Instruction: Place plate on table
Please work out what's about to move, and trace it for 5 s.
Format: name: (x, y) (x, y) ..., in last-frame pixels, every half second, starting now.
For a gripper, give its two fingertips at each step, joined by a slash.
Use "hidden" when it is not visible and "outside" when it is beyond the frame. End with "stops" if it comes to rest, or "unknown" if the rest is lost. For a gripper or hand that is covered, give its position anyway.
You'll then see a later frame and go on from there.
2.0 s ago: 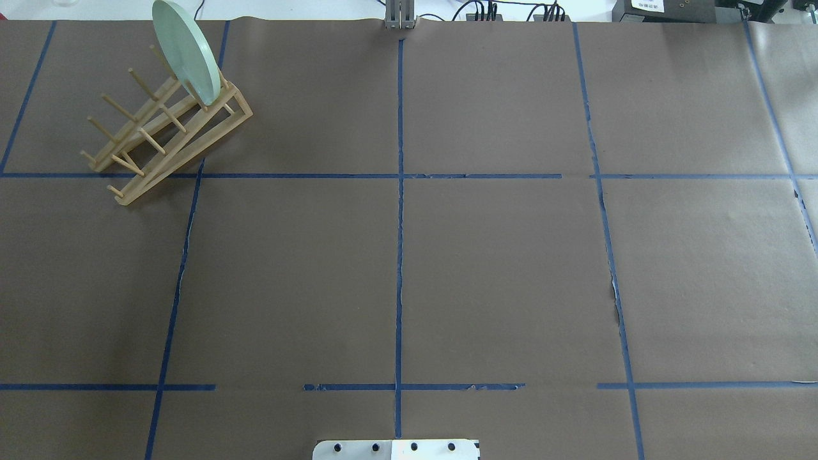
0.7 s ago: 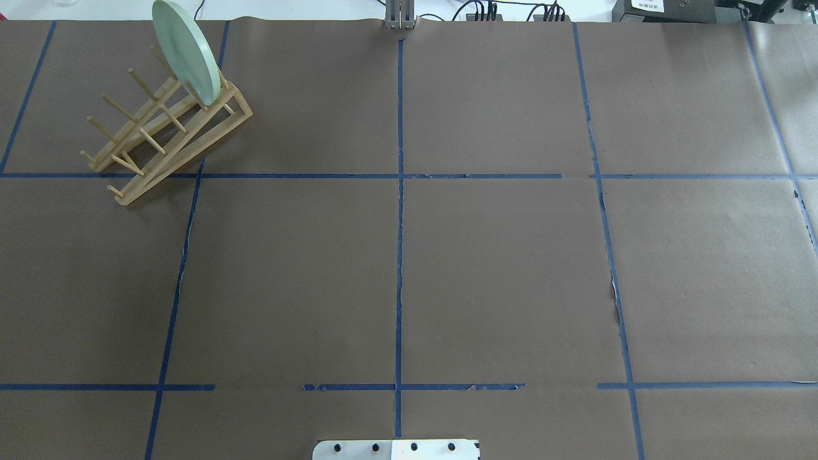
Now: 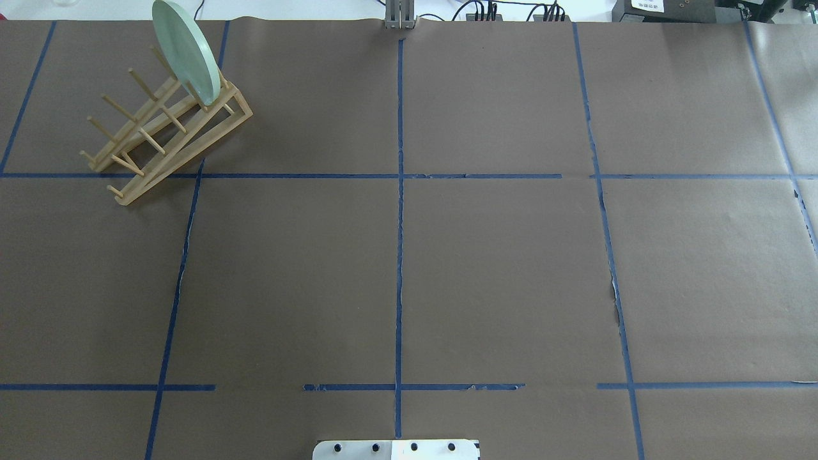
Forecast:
pale green plate: (187, 51) (187, 51) (187, 51) (187, 51) (187, 51) (187, 51) (193, 46) (205, 34) (217, 20) (257, 45) (280, 117)
robot's left gripper: outside (41, 43)/(78, 13) (115, 38)/outside (146, 29)/outside (165, 28)/outside (178, 25)/outside (184, 6)/outside outside outside (277, 3)/(278, 1) (311, 101)/(312, 100)

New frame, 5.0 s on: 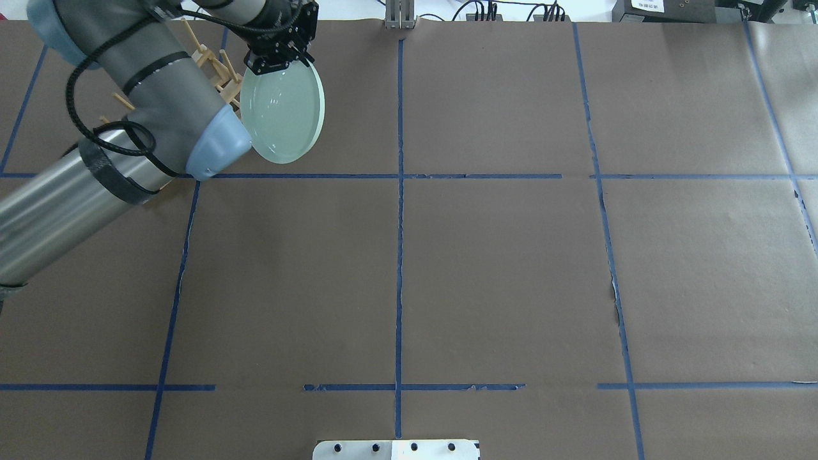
pale green plate: (282, 110) (262, 190) (269, 237) (280, 257) stops
robot's left gripper: (311, 93)/(312, 92) (302, 180)/(303, 180) (314, 229)/(316, 229) (324, 247)/(326, 247) (307, 224)/(340, 222) (211, 136)/(267, 141) (7, 72)/(61, 93) outside outside outside outside

